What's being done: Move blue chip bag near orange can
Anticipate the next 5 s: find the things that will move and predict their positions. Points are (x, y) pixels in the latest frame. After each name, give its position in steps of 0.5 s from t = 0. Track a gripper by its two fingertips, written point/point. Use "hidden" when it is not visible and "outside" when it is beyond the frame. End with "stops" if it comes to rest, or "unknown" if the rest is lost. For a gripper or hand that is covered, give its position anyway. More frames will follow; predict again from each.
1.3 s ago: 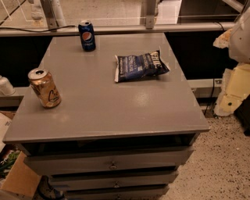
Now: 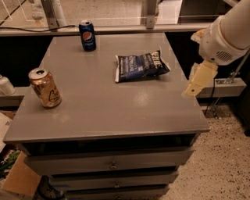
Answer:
blue chip bag: (141, 67) (141, 67) (141, 67) (141, 67) (141, 67) (138, 65) (138, 60) (138, 61) (135, 60) (120, 56) (105, 57)
robot gripper: (185, 95)/(192, 37) (170, 89)/(180, 39) (159, 84)/(171, 39) (152, 80)/(163, 42) (146, 79)/(156, 47) (147, 75)/(151, 55) (150, 61)/(153, 50) (149, 61)/(152, 50) (146, 61)/(150, 50) (133, 57)/(137, 47) (120, 57)/(124, 47)

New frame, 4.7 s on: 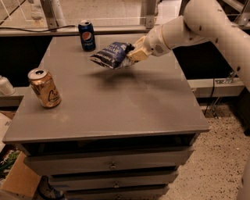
blue chip bag: (115, 55) (99, 61) (87, 72) (79, 81) (75, 84) (76, 83) (80, 81) (81, 81) stops
orange can: (45, 88) (45, 88) (43, 89) (41, 90) (39, 91) stops
robot gripper: (129, 56)/(133, 46) (115, 61)/(119, 50) (104, 71)/(106, 59) (96, 79)/(97, 67) (92, 82)/(93, 71) (92, 81)/(93, 69) (95, 78)/(96, 66) (98, 88)/(94, 57) (105, 97)/(101, 41) (110, 91)/(108, 38) (118, 82)/(121, 33)

